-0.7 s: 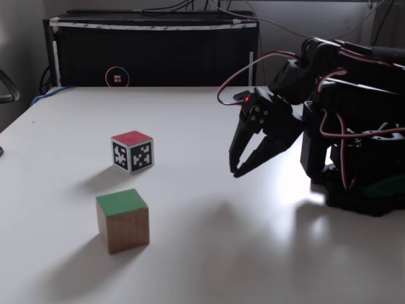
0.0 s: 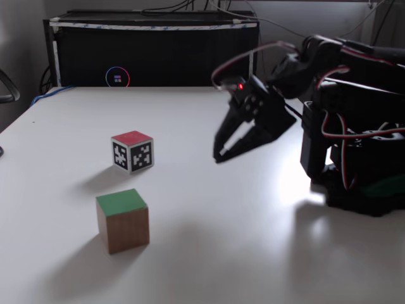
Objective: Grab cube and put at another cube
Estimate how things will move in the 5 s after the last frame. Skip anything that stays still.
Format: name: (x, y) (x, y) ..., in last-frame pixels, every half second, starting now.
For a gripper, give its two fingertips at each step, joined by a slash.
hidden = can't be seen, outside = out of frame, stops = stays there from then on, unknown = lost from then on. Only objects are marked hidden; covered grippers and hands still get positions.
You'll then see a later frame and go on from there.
wooden cube with green top: (123, 221) (123, 221) (123, 221) (123, 221) (123, 221) (123, 221) (127, 218) (131, 149) (138, 97) (139, 100) (135, 113)
gripper: (218, 162)/(218, 162) (212, 151)/(190, 141) (186, 157)/(138, 148) (164, 181)/(109, 179) (150, 202)/(94, 204) (144, 218)/(89, 224) (142, 223)/(104, 228) (140, 148)/(104, 139) (151, 97)/(123, 87) (153, 110)/(126, 103) (148, 124)/(121, 118)

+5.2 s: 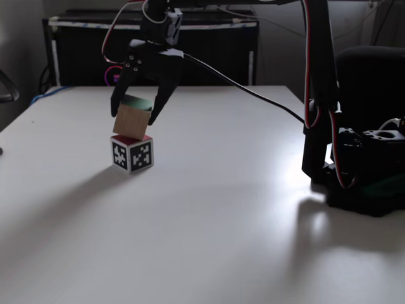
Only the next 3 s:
gripper: (146, 125)/(119, 119) (147, 126)/(105, 119) (160, 102)/(120, 85) (199, 155)/(199, 155) (224, 177)/(222, 176) (236, 180)/(236, 180) (236, 177)/(236, 177)

